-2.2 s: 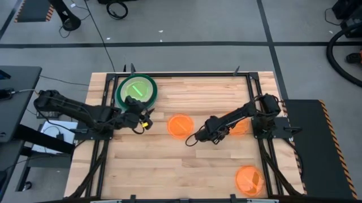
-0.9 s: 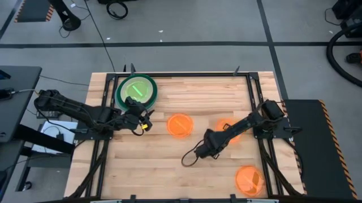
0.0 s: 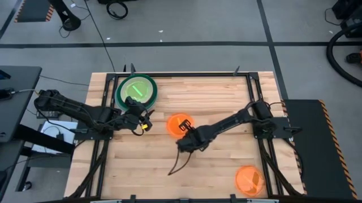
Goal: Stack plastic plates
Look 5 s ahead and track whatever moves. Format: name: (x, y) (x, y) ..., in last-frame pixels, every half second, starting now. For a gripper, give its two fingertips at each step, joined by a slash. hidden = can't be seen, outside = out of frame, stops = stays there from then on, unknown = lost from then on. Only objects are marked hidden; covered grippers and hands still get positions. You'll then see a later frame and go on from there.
orange plastic plate: (249, 180) (249, 180) (249, 180) (249, 180) (249, 180) (249, 180) (250, 180) (243, 172) (207, 145) (177, 123) (176, 119)
robot's left gripper: (150, 103)/(155, 110) (150, 103)/(155, 110) (150, 103)/(155, 110) (150, 105)/(154, 112) (150, 108)/(154, 115) (153, 100)/(158, 108) (153, 95)/(158, 103) (153, 103)/(157, 111) (150, 118)/(152, 127) (140, 149)/(138, 159) (138, 150)/(135, 160)
robot's right gripper: (190, 133)/(190, 133) (187, 133)/(187, 132) (187, 130)/(186, 129) (193, 136)/(191, 132) (221, 173)/(224, 169) (230, 190)/(236, 187) (238, 189)/(244, 187) (240, 182)/(241, 181) (213, 162)/(213, 162) (184, 130)/(184, 130) (185, 127)/(185, 127)

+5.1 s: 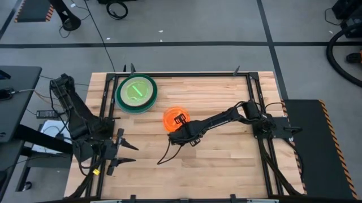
orange plastic plate: (176, 121) (176, 121) (176, 121) (176, 121) (177, 120) (174, 113) (168, 98) (156, 96) (145, 93) (135, 91) (135, 92)
orange plastic plate: (176, 120) (176, 121) (176, 121) (176, 121) (177, 120) (174, 112) (168, 98) (156, 95) (145, 93) (135, 91) (135, 91)
orange plastic plate: (176, 118) (176, 121) (176, 121) (176, 121) (177, 119) (174, 112) (168, 98) (156, 95) (145, 93) (135, 91) (135, 91)
robot's left gripper: (138, 150)/(135, 161) (142, 144)/(140, 154) (162, 146)/(161, 156) (173, 133)/(173, 141) (176, 127)/(177, 135) (177, 126)/(178, 129) (174, 111)/(174, 111) (147, 92)/(147, 92) (145, 92)/(145, 92) (143, 91)/(148, 93) (142, 88)/(147, 91)
robot's right gripper: (185, 128)/(185, 127) (185, 134)/(182, 131) (200, 151)/(200, 146) (197, 152)/(199, 146) (196, 151)/(198, 146) (195, 151)/(198, 146) (197, 153)/(199, 147) (196, 154)/(197, 149) (193, 153)/(194, 147) (186, 149)/(188, 141) (173, 133)/(174, 126)

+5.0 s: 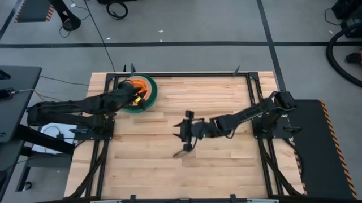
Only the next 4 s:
robot's left gripper: (142, 88)/(147, 91) (144, 92)/(146, 97) (139, 101)/(140, 104) (139, 106)/(139, 106) (140, 110)/(140, 110) stops
robot's right gripper: (173, 133)/(174, 126) (190, 99)/(191, 96) (213, 110)/(213, 110) (222, 116)/(222, 116) stops

